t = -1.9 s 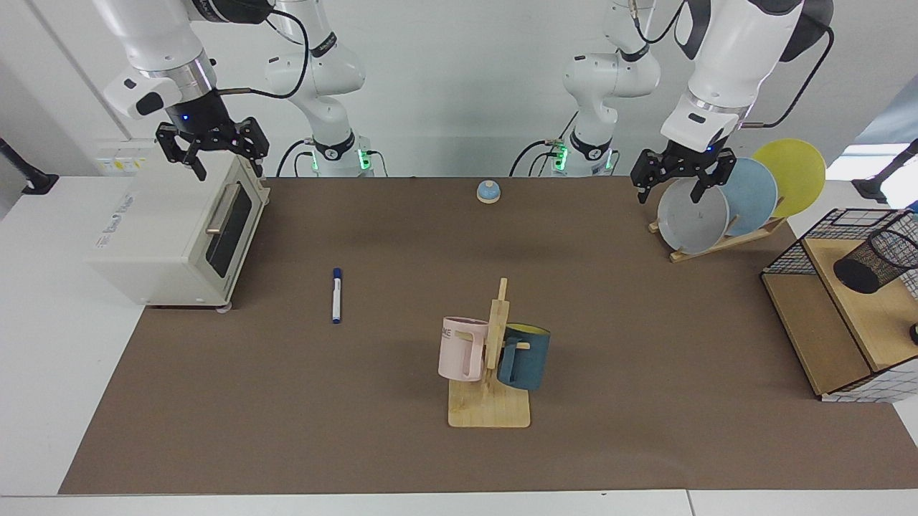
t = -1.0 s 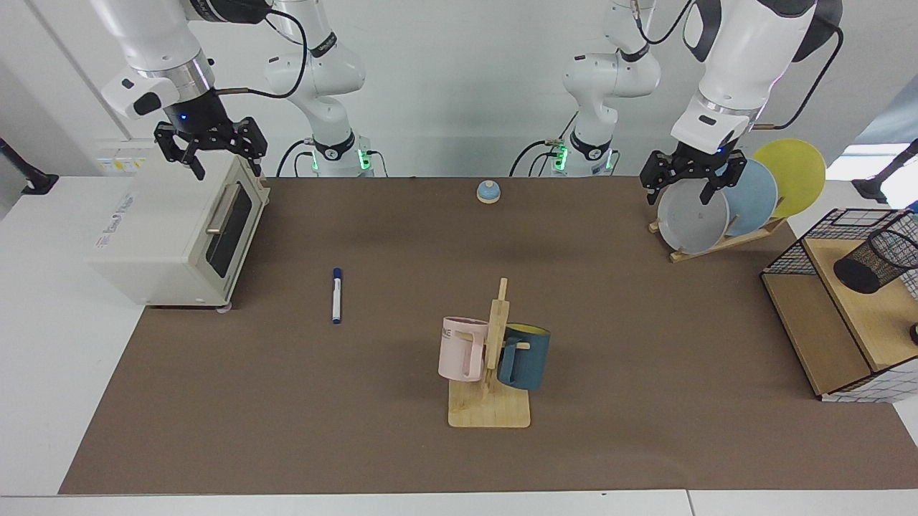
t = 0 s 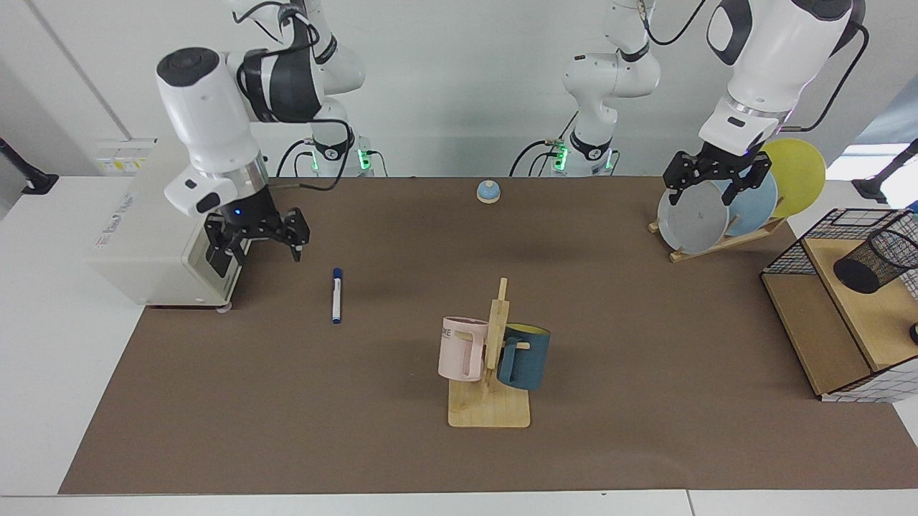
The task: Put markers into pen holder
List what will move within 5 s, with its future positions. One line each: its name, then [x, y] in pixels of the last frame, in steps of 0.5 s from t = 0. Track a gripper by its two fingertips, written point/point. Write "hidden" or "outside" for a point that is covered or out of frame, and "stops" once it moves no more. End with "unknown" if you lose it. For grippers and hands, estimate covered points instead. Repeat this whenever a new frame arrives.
white marker with blue cap: [337, 295] [337, 295] [337, 295] [337, 295] [348, 296] [372, 283] [412, 254] [472, 220] [513, 206] [521, 208] [518, 213]
robot's left gripper: [674, 203]/[724, 203] [669, 203]/[719, 204] [668, 204]/[717, 204] [668, 204]/[717, 204] [664, 202]/[714, 206] [666, 196]/[716, 214] [626, 187]/[662, 218] [583, 192]/[608, 227] [555, 193]/[577, 227] [541, 196]/[555, 220] [540, 203]/[544, 211]
robot's right gripper: [245, 261]/[296, 258] [300, 316]/[343, 315] [315, 311]/[354, 311] [323, 311]/[344, 311] [338, 310]/[344, 311] [360, 297]/[364, 301] [394, 265]/[395, 271] [452, 231]/[452, 237] [499, 212]/[499, 218] [503, 216]/[503, 222] [501, 219]/[501, 225]

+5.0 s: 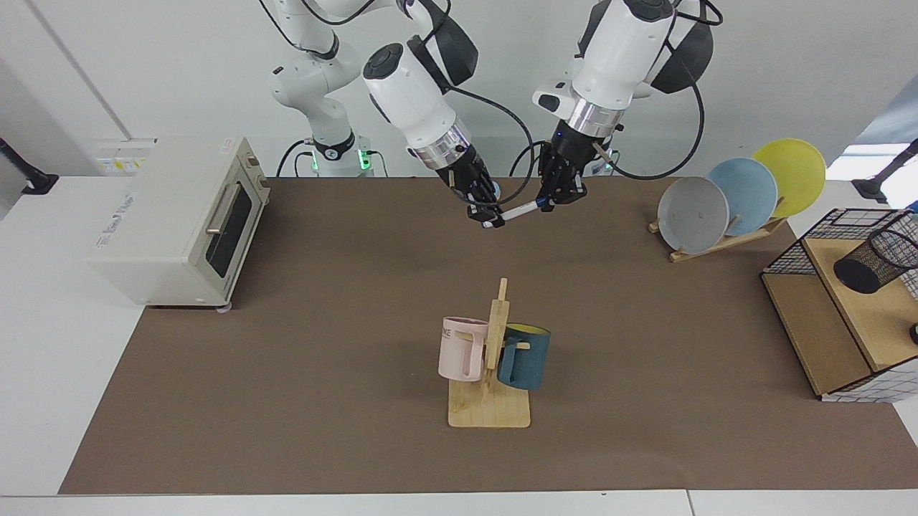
white marker with blue cap: [518, 212] [526, 223] [590, 237] [720, 236] [828, 224] [908, 221] hidden hidden [914, 255] [898, 264] [894, 267]
robot's left gripper: [540, 203]/[544, 211] [546, 206]/[551, 212] [610, 215]/[615, 222] [738, 213]/[746, 219] [861, 196]/[869, 203] outside outside outside outside outside [878, 250]/outside
robot's right gripper: [501, 219]/[501, 225] [484, 213]/[486, 236] [376, 213]/[394, 237] [252, 215]/[292, 223] [224, 192]/[273, 196] stops

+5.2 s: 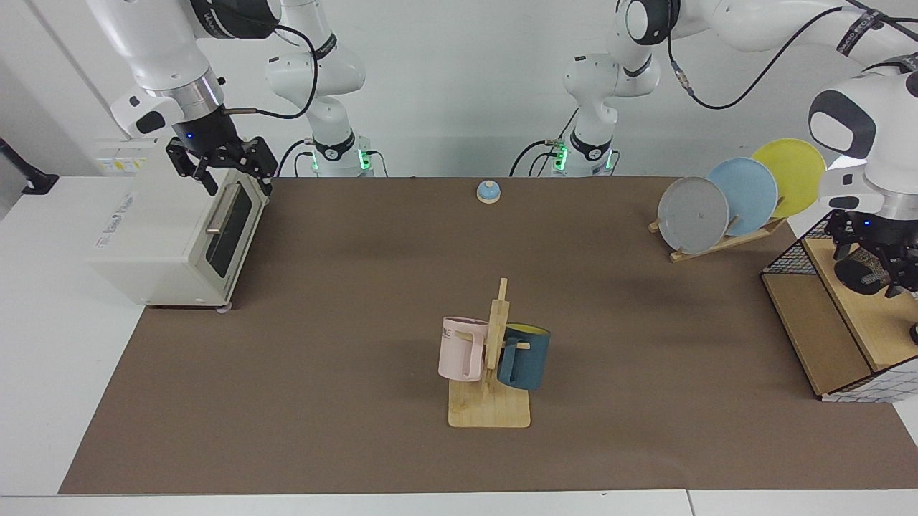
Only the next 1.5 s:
robot's left gripper: [847, 260]/[895, 295] [735, 258]/[787, 283] [679, 232]/[729, 243] [679, 192]/[729, 195]

